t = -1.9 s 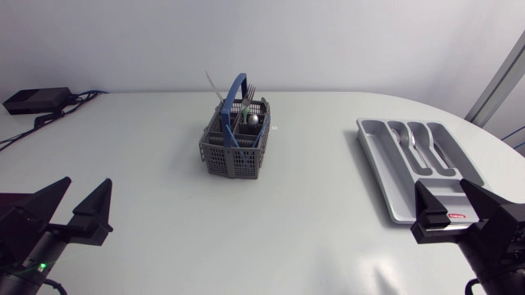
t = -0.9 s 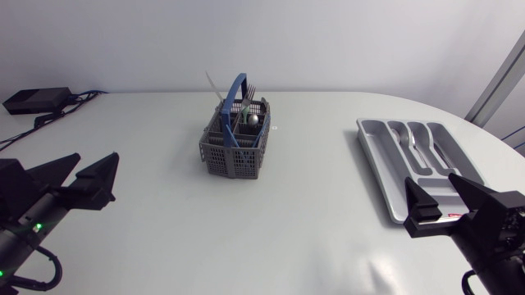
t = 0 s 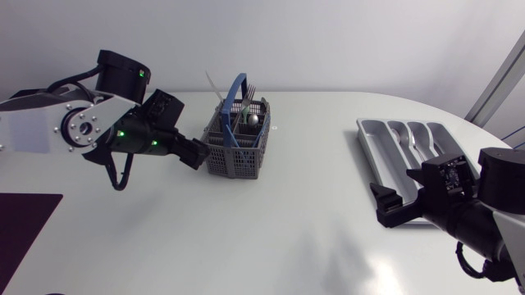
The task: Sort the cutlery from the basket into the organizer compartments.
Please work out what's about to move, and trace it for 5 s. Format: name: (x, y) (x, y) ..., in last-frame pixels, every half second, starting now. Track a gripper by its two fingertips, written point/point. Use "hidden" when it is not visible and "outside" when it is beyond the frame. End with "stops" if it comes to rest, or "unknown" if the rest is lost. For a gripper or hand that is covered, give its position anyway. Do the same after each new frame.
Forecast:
gray cutlery basket with blue handle: (236, 136) (236, 136) (238, 134) (238, 134) (237, 140) (234, 169) (233, 184) (233, 184) (233, 184) (235, 182) (242, 177)
blue chopstick: (237, 145) (237, 145) (240, 142) (241, 142) (238, 149) (226, 179) (220, 196) (220, 196) (220, 196) (219, 191) (214, 180)
blue chopstick: (258, 138) (258, 138) (260, 136) (260, 136) (258, 145) (250, 184) (244, 204) (244, 204) (244, 204) (243, 203) (227, 197)
small metal spoon: hidden hidden hidden hidden hidden (252, 160) (254, 179) (254, 179) (254, 179) (255, 179) (250, 183)
robot's left gripper: (185, 144)/(211, 159) (206, 136)/(230, 150) (215, 133)/(237, 145) (226, 130)/(240, 136) (233, 138)/(239, 140) (214, 185)/(219, 190) (192, 185)/(210, 207) (165, 210)/(176, 230) (182, 221)/(184, 224) (191, 210)/(193, 213) (194, 186)/(196, 188)
robot's right gripper: (368, 187)/(407, 173) (367, 189)/(406, 174) (367, 190)/(405, 174) (367, 191)/(405, 174) (368, 191)/(406, 174) (365, 192)/(402, 174) (347, 185)/(381, 165) (310, 162)/(333, 150) (291, 148)/(293, 148) (282, 154)/(283, 154) (292, 173)/(293, 173)

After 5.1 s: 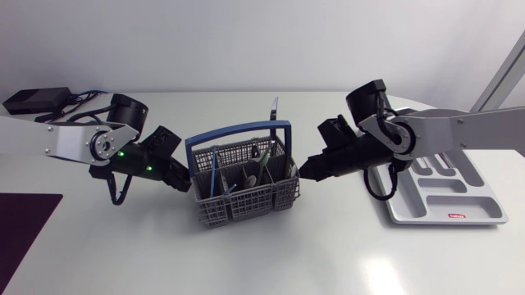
blue chopstick: (212, 177) (216, 166) (214, 169) (214, 170) (214, 170) (214, 169) (214, 168) (213, 166) (213, 166) stops
blue chopstick: (223, 196) (220, 181) (220, 186) (220, 187) (220, 187) (220, 186) (219, 184) (218, 182) stops
robot's left gripper: (196, 181)/(198, 183) (203, 164)/(205, 166) (199, 170)/(201, 172) (173, 153)/(178, 156) (182, 161)/(190, 173) (209, 178)/(218, 199) (202, 197)/(210, 219) (201, 198)/(208, 216) (202, 197)/(207, 210) (217, 183)/(222, 197) (224, 178)/(228, 186)
robot's right gripper: (294, 176)/(294, 176) (294, 186)/(294, 186) (293, 180)/(294, 180) (307, 175)/(315, 172) (318, 181)/(334, 173) (313, 190)/(331, 178) (311, 200)/(331, 185) (311, 204)/(330, 189) (312, 207)/(331, 191) (312, 207)/(331, 191) (313, 211)/(331, 195)

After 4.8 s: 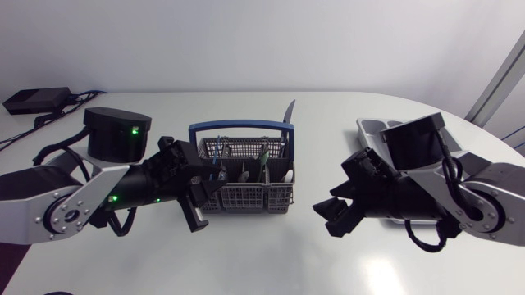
blue chopstick: (213, 166) (209, 157) (205, 148) (204, 142) (215, 146) (226, 149) (234, 151) (232, 148) (260, 136) (304, 128) (344, 124)
blue chopstick: (217, 180) (218, 175) (219, 170) (219, 166) (219, 166) (219, 166) (219, 166) (219, 166) (219, 166) hidden hidden
robot's left gripper: (221, 176)/(227, 189) (223, 178)/(225, 182) (215, 160)/(216, 162) (203, 123)/(204, 124) (223, 125)/(224, 127) (229, 126)/(230, 127) (227, 122)/(228, 123) (223, 114)/(227, 118) (174, 68)/(184, 71) (192, 135)/(212, 155) (212, 153)/(235, 173)
robot's right gripper: (313, 210)/(331, 194) (313, 210)/(331, 194) (312, 212)/(331, 194) (292, 205)/(316, 178) (258, 206)/(283, 169) (239, 196)/(260, 165) (235, 186)/(244, 173) (239, 177)/(240, 176) (262, 171)/(262, 171) (331, 148)/(332, 147) (359, 148)/(360, 148)

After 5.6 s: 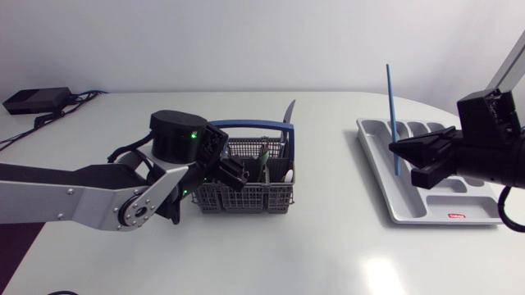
blue chopstick: (393, 120) (399, 129) (405, 138) (403, 147) (397, 158) (391, 171) (388, 179) stops
blue chopstick: hidden hidden hidden hidden hidden hidden (191, 137) (192, 119) (216, 130) (235, 139) (238, 137)
robot's left gripper: (215, 146)/(238, 162) (226, 147)/(236, 154) (229, 150)/(231, 151) (229, 148)/(229, 148) (221, 151)/(222, 151) (214, 149)/(215, 149) (195, 130)/(196, 130) (198, 94)/(199, 94) (226, 105)/(226, 105) (235, 104)/(235, 104) (238, 103)/(239, 103)
robot's right gripper: (389, 148)/(389, 147) (397, 150)/(397, 150) (402, 162)/(403, 161) (402, 166)/(402, 166) (397, 171)/(397, 171) (395, 182)/(396, 182) (384, 182)/(406, 181) (335, 156)/(359, 138) (268, 163)/(292, 136) (236, 165)/(256, 145) (233, 161)/(241, 153)

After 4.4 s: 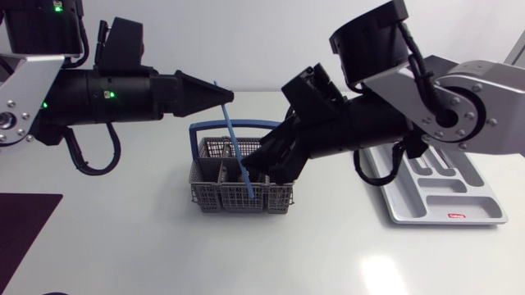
blue chopstick: (235, 139) (238, 138) (237, 136) (289, 124) (365, 127) (409, 147) (410, 168) (405, 179) (401, 188) stops
robot's left gripper: (234, 105)/(235, 105) (238, 103)/(239, 103) (238, 99)/(241, 98) (208, 78)/(226, 68) (186, 102)/(215, 111) (231, 152)/(258, 179) (248, 172)/(274, 201) (230, 165)/(255, 191) (222, 161)/(248, 189) (203, 159)/(230, 185) (199, 159)/(226, 184)
robot's right gripper: (239, 166)/(260, 145) (232, 162)/(244, 150) (236, 159)/(237, 158) (275, 153)/(275, 152) (369, 138)/(370, 138) (403, 164)/(404, 164) (405, 182)/(406, 182) (399, 190)/(407, 189) (382, 186)/(407, 180) (314, 172)/(338, 165) (270, 164)/(297, 161)

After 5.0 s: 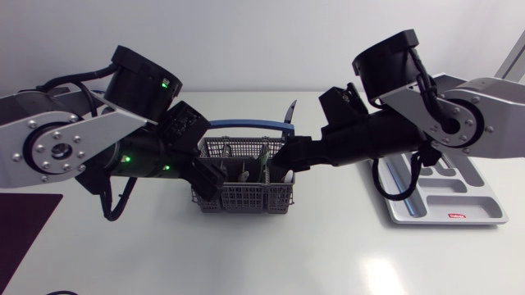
small metal spoon: (242, 179) (242, 179) hidden hidden hidden hidden hidden hidden (247, 154) (358, 134) (427, 175)
robot's left gripper: (199, 159)/(226, 184) (194, 157)/(222, 181) (192, 158)/(219, 182) (189, 161)/(216, 182) (188, 161)/(216, 181) (188, 163)/(215, 183) (189, 164)/(216, 184) (189, 164)/(216, 184) (189, 164)/(216, 184) (197, 164)/(224, 187) (214, 160)/(241, 186)
robot's right gripper: (270, 164)/(297, 161) (247, 161)/(276, 161) (243, 172)/(265, 173) (239, 178)/(256, 180) (238, 180)/(248, 181) (239, 176)/(242, 176) (235, 176)/(235, 176) (236, 166)/(236, 166) (246, 140)/(246, 140) (362, 127)/(362, 127) (425, 172)/(425, 172)

